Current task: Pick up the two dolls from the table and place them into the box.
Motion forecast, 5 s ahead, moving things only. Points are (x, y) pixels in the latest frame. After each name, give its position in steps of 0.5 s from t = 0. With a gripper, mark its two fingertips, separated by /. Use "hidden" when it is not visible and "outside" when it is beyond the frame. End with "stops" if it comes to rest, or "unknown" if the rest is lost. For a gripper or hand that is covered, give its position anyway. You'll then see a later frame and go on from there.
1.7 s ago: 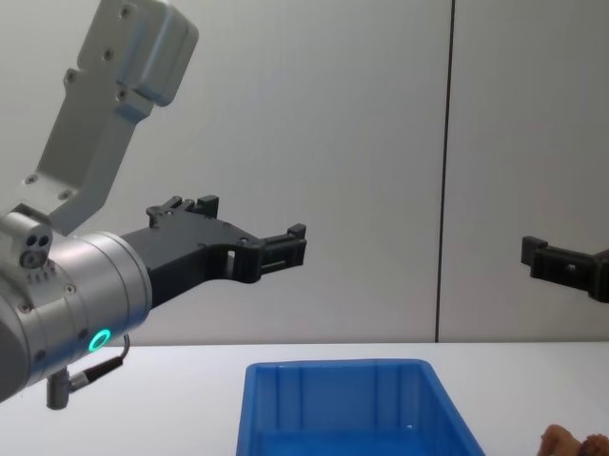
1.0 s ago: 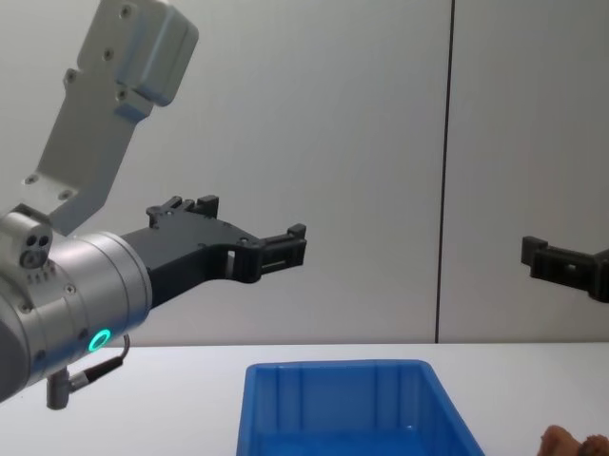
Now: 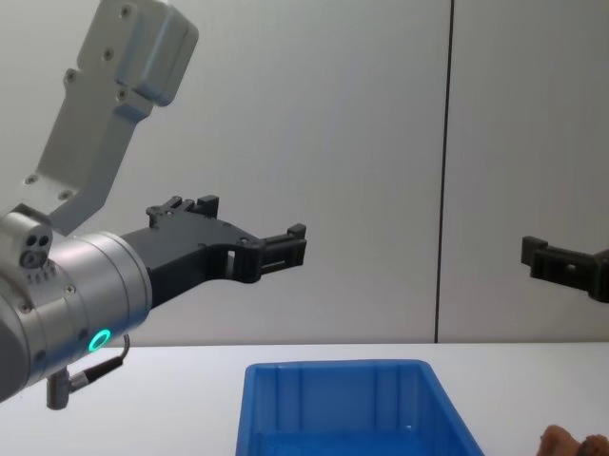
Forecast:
robot's left gripper: (214, 206)/(295, 235) (194, 219)/(276, 247) (120, 284)/(205, 312) (46, 376)/(132, 404) (23, 442)/outside outside outside outside outside outside outside

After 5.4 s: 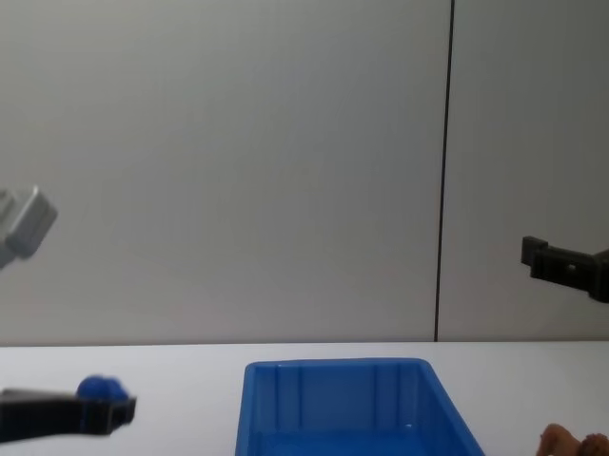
blue toy figure: (104, 402) (171, 326) (250, 302) (297, 288) hidden (308, 454) stops
robot's left gripper: (90, 409)/(123, 414) (165, 330)/(189, 333) (246, 295)/(262, 297) (327, 294)/(341, 297) (349, 294)/(391, 301) (317, 275)/(379, 283) (254, 244)/(320, 251) (174, 219)/(246, 227) (88, 196)/(169, 206) (37, 181)/(123, 193) (23, 177)/(111, 189)
robot's right gripper: (528, 260)/outside (528, 260)/outside (528, 260)/outside (528, 260)/outside (528, 260)/outside (528, 260)/outside (528, 260)/outside (555, 255)/outside outside outside outside

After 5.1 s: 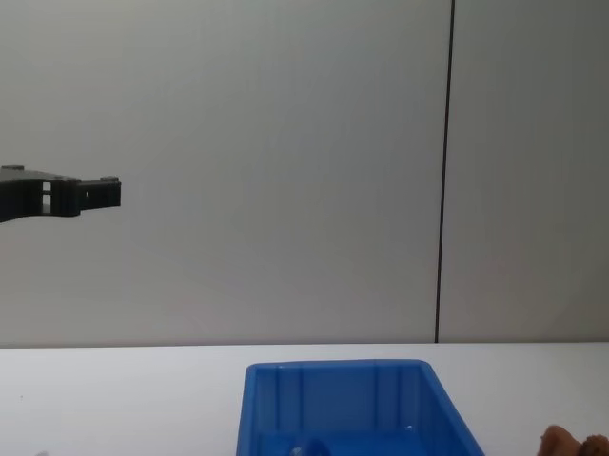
brown toy lion: (576, 454) (576, 454) (575, 453) (574, 453) (571, 451) (565, 434) (553, 365) (496, 292) (442, 298) (399, 382) hidden
robot's right gripper: outside outside outside outside outside outside/(584, 450) (545, 388)/(576, 372) (484, 311)/(513, 296) (425, 312)/(452, 297) (411, 349)/(439, 334) (394, 370)/(450, 339)

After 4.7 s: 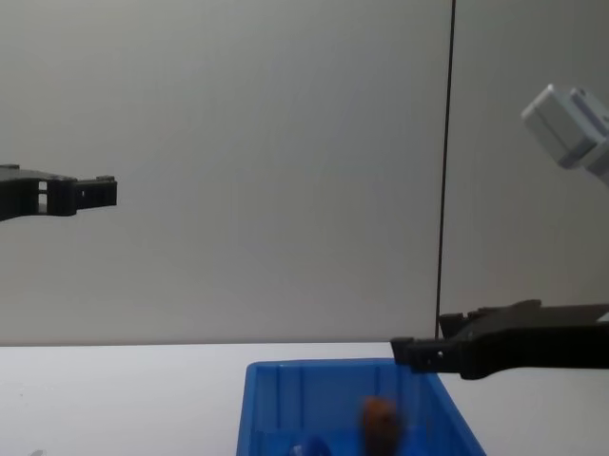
blue toy figure: (309, 454) (296, 453) stops
robot's right gripper: (403, 359)/(443, 338) (393, 373)/(454, 339) (444, 345)/(508, 317) (537, 340)/outside outside outside outside outside outside outside outside

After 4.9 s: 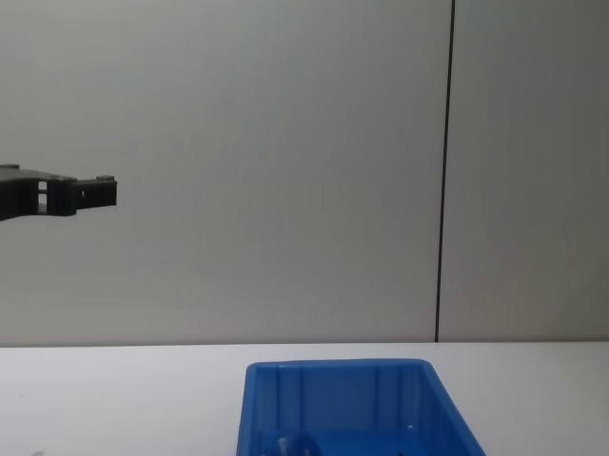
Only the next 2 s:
pinkish toy animal: hidden (606, 367) (529, 357) (451, 348) (389, 340)
robot's right gripper: outside (602, 406)/outside (519, 343)/(545, 338) (433, 322)/(457, 319) (361, 331)/(394, 330)

